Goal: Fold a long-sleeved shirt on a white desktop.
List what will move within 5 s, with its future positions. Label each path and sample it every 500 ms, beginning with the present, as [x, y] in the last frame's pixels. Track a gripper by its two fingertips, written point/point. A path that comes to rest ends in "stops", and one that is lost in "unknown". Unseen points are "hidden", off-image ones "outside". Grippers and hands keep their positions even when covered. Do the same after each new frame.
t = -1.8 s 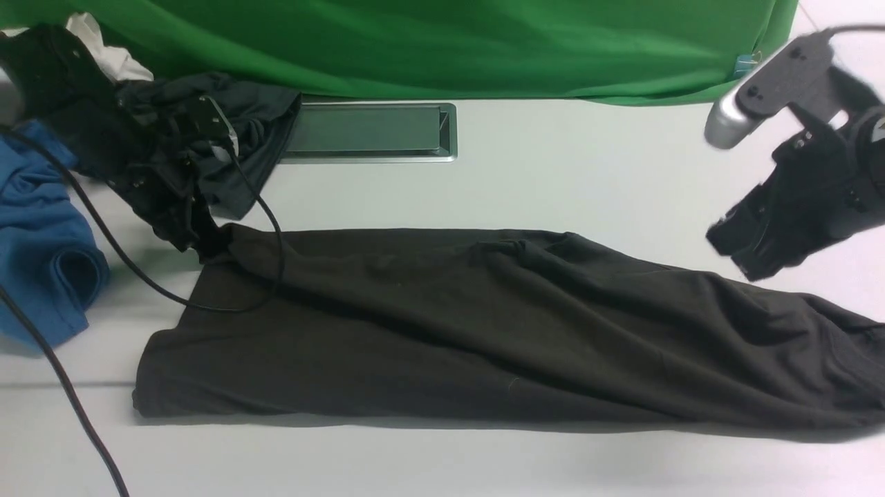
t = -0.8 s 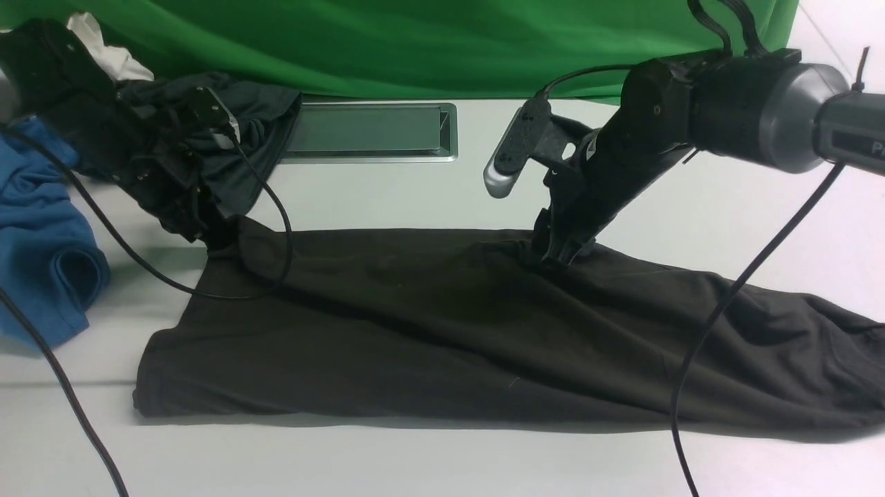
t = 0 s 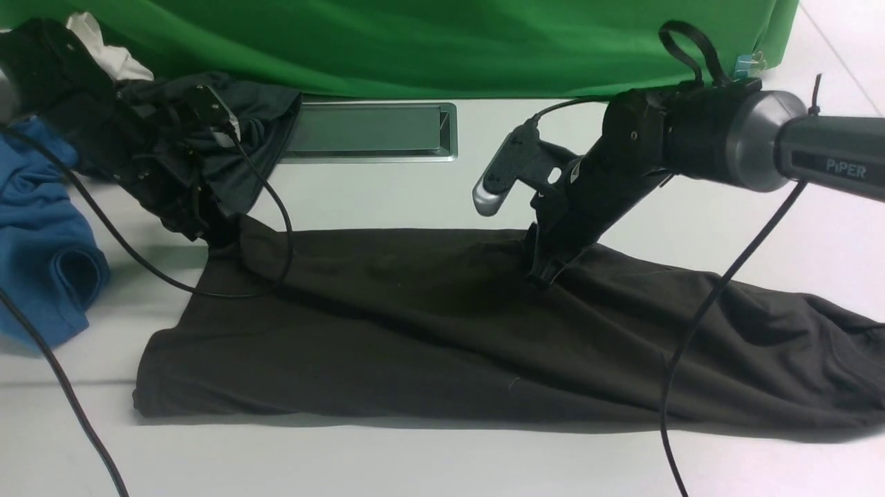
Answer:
dark grey long-sleeved shirt: [498, 334] [498, 331] [499, 326] [506, 299] [511, 290] [512, 291] [512, 291] [498, 292] [429, 295] [353, 291] [486, 261]
robot's left gripper: [229, 236]/[230, 238] [226, 222]/[227, 224] [225, 214]/[227, 216] [225, 210]/[226, 212] [221, 200]/[235, 212] [163, 126]/[215, 146] [170, 323]/[236, 292] [224, 349]/[253, 333] [166, 310]/[173, 305] [38, 220]/[44, 214] [548, 38]/[556, 35]
robot's right gripper: [529, 261]/[539, 244] [550, 246]/[554, 241] [551, 223]/[554, 219] [573, 200]/[577, 195] [583, 194]/[596, 181] [638, 114]/[655, 100] [697, 141]/[699, 140] [696, 128]/[699, 126] [727, 115]/[731, 114] [801, 46]/[807, 45] [790, 71]/[801, 69]

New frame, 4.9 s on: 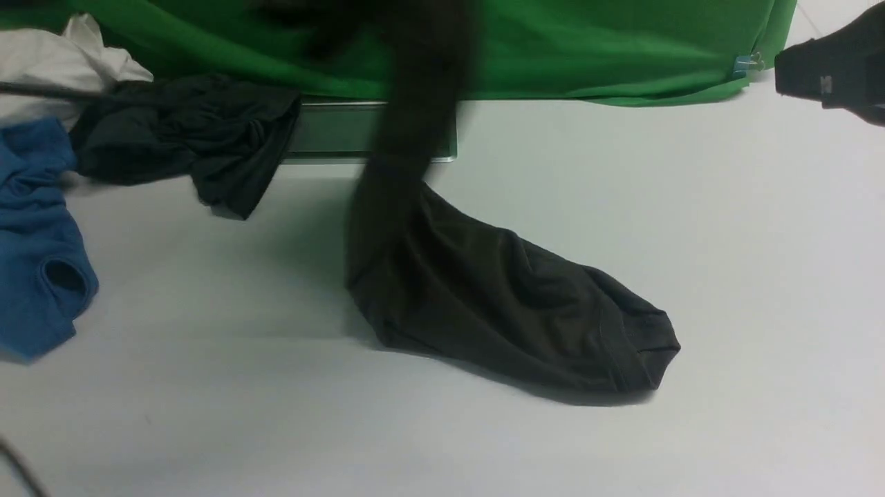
dark grey long-sleeved shirt: [478, 255] [536, 299] [577, 308] [599, 304] [562, 310] [512, 316] stops
robot's left gripper: outside [668, 356]/[680, 360] [510, 137]/[581, 166] [426, 267]/[480, 259] [386, 284]/[393, 282] [334, 334]/[342, 332] [333, 333]/[341, 331] [332, 331]/[340, 328] [331, 330]/[339, 327] [330, 329]/[338, 327] [300, 341]/[335, 331]
robot's right gripper: [789, 68]/[799, 66] [859, 58]/[875, 54] [871, 47]/outside [734, 217]/[762, 210] [698, 245]/[723, 239] [564, 238]/[587, 230] [500, 240]/[545, 231] [530, 255]/[566, 248] [590, 231]/[594, 230] [652, 194]/[662, 192] [661, 152]/[704, 144]

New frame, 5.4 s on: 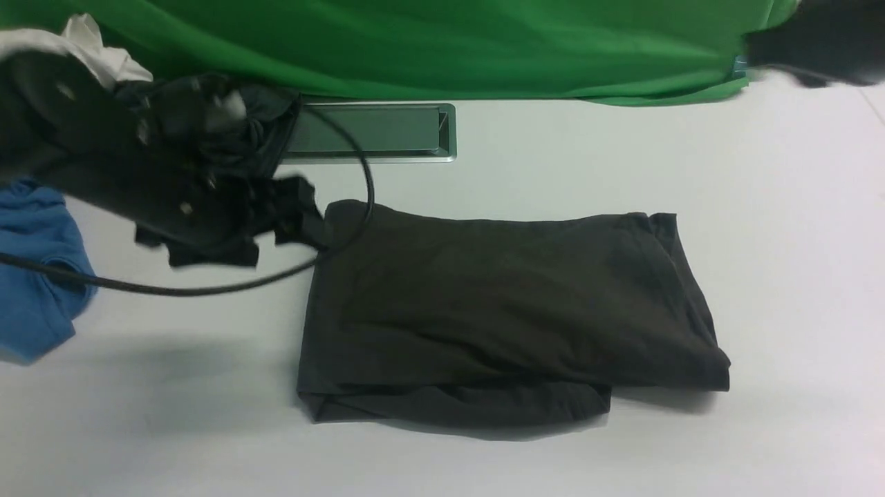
robot's left gripper: [259, 256]/[326, 243] [197, 368]/[242, 376] [82, 439]/[84, 440] [46, 454]/[48, 456] [46, 454]/[48, 456] [23, 469]/[26, 471] outside [51, 427]/[53, 427] stops
robot's right gripper: [766, 50]/[784, 48] outside outside [883, 328]/outside [880, 331]/outside [877, 332]/outside [872, 334]/outside [872, 335]/outside [872, 335]/outside outside outside

